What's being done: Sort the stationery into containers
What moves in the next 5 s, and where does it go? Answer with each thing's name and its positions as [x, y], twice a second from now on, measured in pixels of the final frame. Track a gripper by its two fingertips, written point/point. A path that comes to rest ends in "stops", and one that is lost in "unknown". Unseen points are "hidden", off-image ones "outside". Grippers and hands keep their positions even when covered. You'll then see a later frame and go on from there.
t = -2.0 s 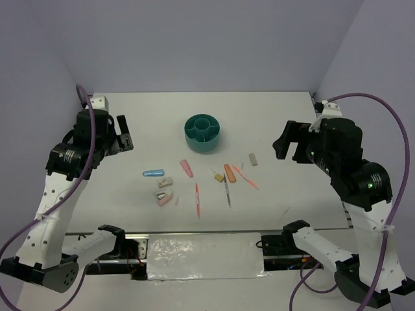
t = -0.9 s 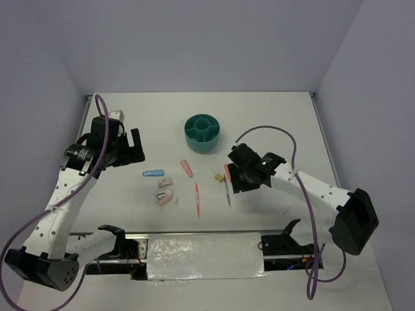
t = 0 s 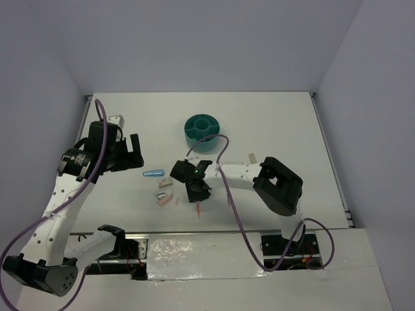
pink pen: [197, 200] [213, 179] [232, 173] [251, 181] [249, 183] [247, 182] [237, 177] [220, 172] [210, 170] [211, 167] [212, 165]
translucent pink pen cap: [177, 201] [177, 201] [177, 201] [177, 201] [177, 201] [177, 201] [188, 173] [204, 135] stops
robot's left gripper: [118, 164]/[142, 161] [120, 166]/[144, 163] [166, 183]/[184, 186] [178, 194]/[186, 195] [172, 198]/[181, 198] [176, 199]/[180, 200] [187, 189]/[188, 189] [198, 119]/[198, 118] [209, 128]/[209, 128] stops
robot's right gripper: [195, 201]/[201, 199] [203, 196]/[203, 196] [252, 168]/[252, 168] [252, 182]/[252, 182] [250, 183]/[250, 183] [248, 183]/[248, 183] [237, 178]/[237, 178] [215, 170]/[215, 170] [209, 170]/[209, 170] [211, 167]/[211, 167] [212, 165]/[212, 165]

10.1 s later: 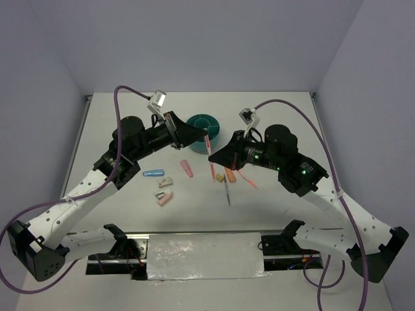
pink pen: [211, 158] [207, 148] [207, 145] [208, 143] [208, 140] [210, 141] [212, 143] [209, 141] [199, 125] [196, 132] [201, 135]
translucent pink pen cap: [206, 135] [203, 125] [204, 123] [205, 120] [205, 117] [208, 118] [209, 120] [205, 118] [194, 102] [205, 113] [207, 118]
robot's left gripper: [206, 132]/[207, 132] [204, 127]/[209, 128] [207, 131]/[211, 132] [211, 133]/[212, 133] [210, 127]/[213, 129] [207, 104]/[215, 110] [210, 111]/[214, 113] [209, 112]/[210, 113] [194, 96]/[195, 96] [210, 108]/[211, 109] [173, 96]/[194, 89]
robot's right gripper: [211, 155]/[211, 155] [207, 147]/[207, 147] [207, 145]/[207, 145] [205, 146]/[208, 143] [199, 143]/[200, 142] [201, 144]/[201, 143] [203, 145]/[203, 144] [201, 141]/[202, 141] [190, 126]/[191, 125] [187, 137]/[187, 136] [195, 138]/[196, 138]

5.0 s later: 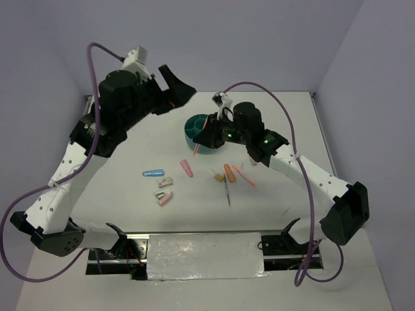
pink pen: [201, 135] [207, 118] [208, 117] [207, 127] [207, 127] [207, 127] [207, 127] [207, 127] [207, 127] hidden [207, 127]
purple-grey pen: [227, 190] [227, 190] [227, 190] [227, 190] [227, 190] [227, 190] [227, 190] [226, 189] [232, 185] [257, 176] [261, 184]
robot's left gripper: [173, 96]/[194, 89] [151, 148]/[171, 141] [149, 154]/[170, 148] [149, 155]/[170, 149] [149, 149]/[170, 144] [152, 152]/[174, 148] [154, 158]/[176, 154] [153, 162]/[174, 158] [170, 159]/[192, 154] [199, 163]/[211, 159] [206, 168]/[215, 165]
robot's right gripper: [195, 138]/[196, 138] [204, 114]/[206, 113] [204, 110]/[205, 109] [199, 115]/[210, 112] [225, 132]/[234, 131] [226, 180]/[233, 179] [228, 194]/[234, 192] [224, 191]/[227, 190] [229, 180]/[229, 180] [259, 179]/[259, 179] [263, 187]/[263, 187]

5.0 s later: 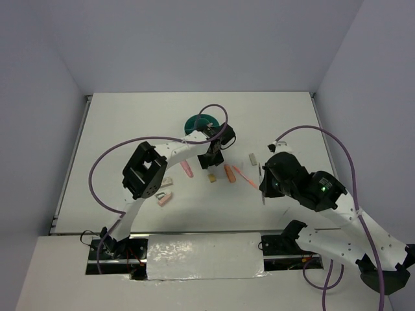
purple-grey pen: [261, 184] [261, 181] [254, 178] [218, 172] [210, 165] [208, 160] [208, 158] [208, 157] [207, 156] stops
clear pen cap: [211, 170] [211, 170] [220, 162] [214, 114] [208, 114] [204, 118] [204, 119] [204, 122] [202, 124] [201, 122] [200, 118]
robot's left gripper: [206, 168]/[215, 165] [211, 171]/[214, 170] [219, 162]/[219, 162] [212, 107]/[212, 107] [208, 114]/[208, 114] [204, 115]/[204, 115] [204, 115]/[204, 115] [204, 118]/[204, 118] [202, 122]/[202, 122] [200, 119]/[200, 119] [199, 115]/[199, 115]
robot's right gripper: [263, 187]/[263, 187] [263, 184]/[263, 184] [256, 181]/[256, 181] [216, 175]/[216, 175] [206, 164]/[206, 164] [207, 161]/[207, 161] [208, 160]/[208, 160] stops

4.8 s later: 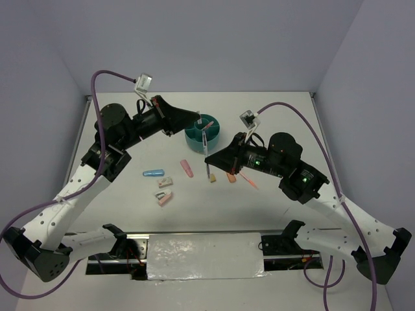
purple-grey pen: [206, 155] [205, 154] [205, 151] [206, 148] [206, 132] [206, 127] [207, 129] [206, 130] [207, 132] [206, 132] [197, 122]
clear pen cap: [199, 117] [200, 118] [202, 120] [202, 121] [202, 108] [204, 105] [204, 105] [204, 107] [204, 109] [202, 109] [194, 97]
robot's left gripper: [199, 115]/[199, 115] [200, 115]/[200, 115] [201, 117]/[201, 117] [202, 119]/[202, 119] [202, 116]/[206, 117] [206, 114]/[207, 114] [209, 115]/[209, 115] [202, 108]/[208, 113] [202, 102]/[206, 104] [205, 105]/[206, 105] [198, 93]/[199, 93]
robot's right gripper: [206, 158]/[206, 158] [205, 156]/[205, 156] [206, 151]/[206, 151] [206, 149]/[206, 149] [207, 133]/[207, 133] [205, 133]/[205, 133] [198, 135]/[200, 132] [195, 134]/[196, 133] [197, 137]/[197, 136] [196, 139]/[196, 138] [188, 124]/[189, 124]

